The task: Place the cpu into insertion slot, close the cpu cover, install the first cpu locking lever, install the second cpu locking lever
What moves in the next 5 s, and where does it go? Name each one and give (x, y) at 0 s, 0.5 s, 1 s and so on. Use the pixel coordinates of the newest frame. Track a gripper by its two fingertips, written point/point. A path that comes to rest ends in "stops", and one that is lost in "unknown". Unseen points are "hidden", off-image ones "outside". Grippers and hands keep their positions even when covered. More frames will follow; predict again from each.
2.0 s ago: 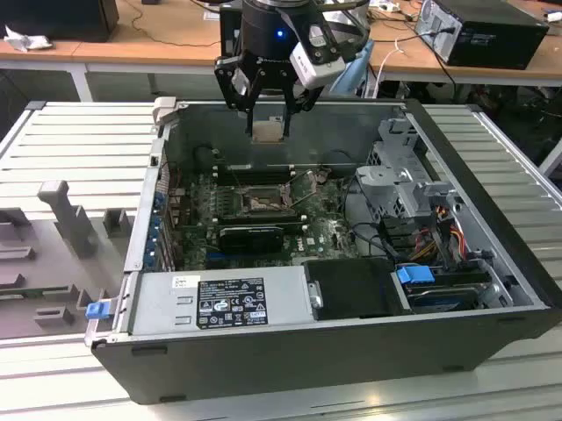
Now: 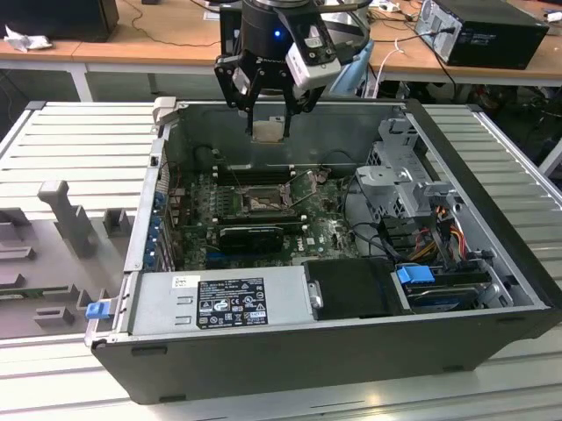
silver CPU chip: (268, 132) (268, 132) (268, 132) (268, 133) (268, 135) (268, 136) (269, 137) (269, 139) (270, 141) stops
gripper: (283, 133)/(253, 130) (283, 133)/(253, 130) (284, 133)/(253, 130) (284, 134)/(254, 130) (284, 137)/(254, 132) (284, 138)/(255, 133) (285, 141)/(256, 133) (285, 143)/(258, 134) (286, 146)/(259, 136) (286, 150)/(261, 138) (286, 152)/(263, 139)

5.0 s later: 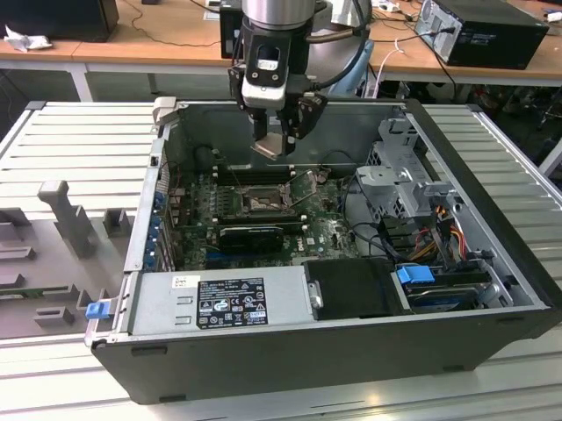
silver CPU chip: (271, 146) (273, 149) (274, 152) (275, 156) (276, 158) (276, 160) (277, 164) (277, 168) (275, 173) (274, 176) (273, 179)
gripper: (286, 152)/(263, 139) (285, 156)/(266, 141) (285, 159)/(269, 143) (283, 164)/(272, 146) (283, 166)/(274, 148) (281, 169)/(275, 150) (280, 173)/(277, 154) (278, 179)/(276, 160) (277, 182)/(275, 163) (275, 185)/(273, 166) (274, 188)/(271, 169)

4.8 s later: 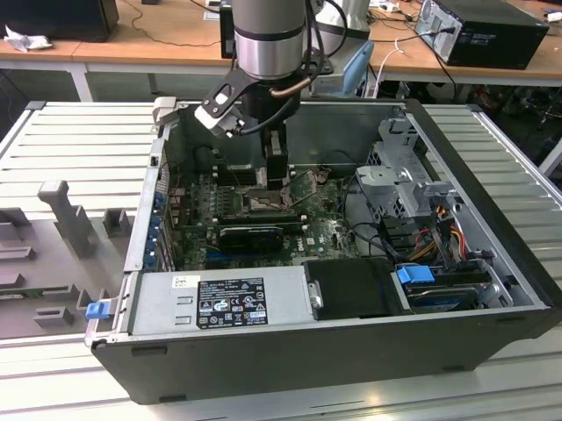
silver CPU chip: (273, 178) (273, 181) (272, 183) (272, 186) (271, 188) (271, 191) (270, 192) (269, 191) (267, 193) stops
gripper: (274, 187)/(272, 168) (274, 190)/(271, 171) (273, 192)/(270, 173) (272, 197)/(269, 178) (271, 199)/(269, 181) (270, 200)/(268, 182) (270, 201)/(267, 183) (269, 200)/(267, 182) (267, 202)/(265, 184) stops

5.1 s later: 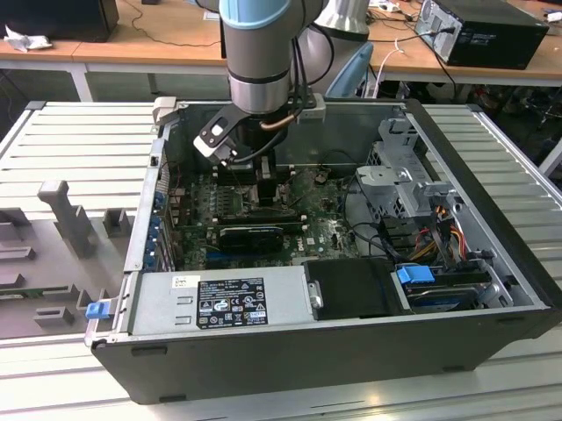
gripper: (266, 203)/(264, 185) (265, 205)/(263, 187) (264, 205)/(262, 187) (265, 207)/(264, 189) (265, 207)/(264, 189) (265, 208)/(264, 191) (265, 209)/(264, 191) (265, 210)/(263, 189) (265, 203)/(264, 189) (264, 194)/(264, 193) (265, 191)/(265, 190)

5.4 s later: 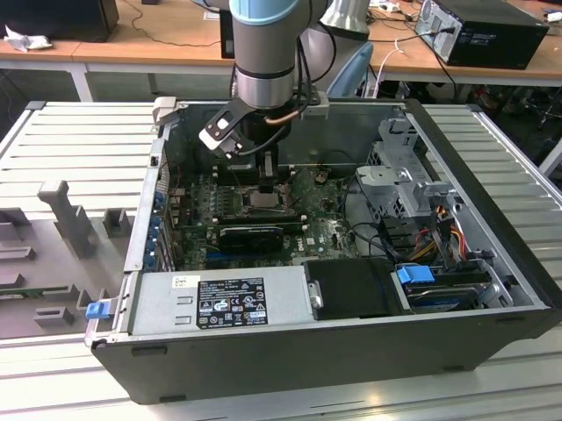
gripper: (268, 191)/(268, 190) (274, 190)/(274, 190) (274, 181)/(274, 181) (280, 175)/(280, 174) (295, 174)/(295, 174) (303, 174)/(303, 173) (312, 173)/(312, 173) (321, 173)/(321, 173) (322, 179)/(322, 178) (319, 180)/(319, 179) (316, 180)/(316, 180)

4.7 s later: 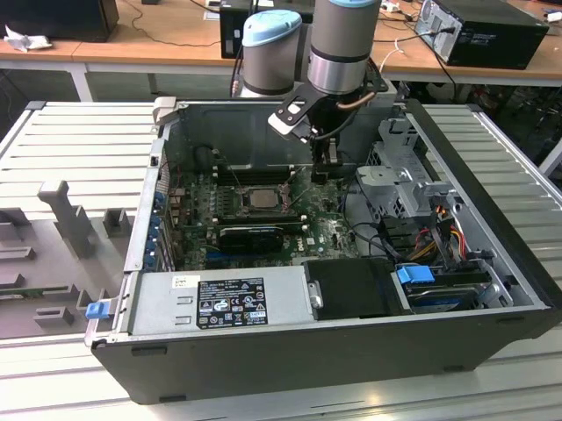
metal CPU socket cover: (299, 186) (297, 185) (296, 185) (295, 184) (294, 184) (294, 184) (292, 183) (291, 182) stops
gripper: (318, 180)/(318, 180) (315, 180)/(315, 180) (313, 180)/(313, 180) (311, 180)/(311, 180) (310, 180)/(310, 180) (310, 180)/(310, 180) (308, 180)/(308, 180) (305, 180)/(305, 180) (303, 180)/(303, 180) stops

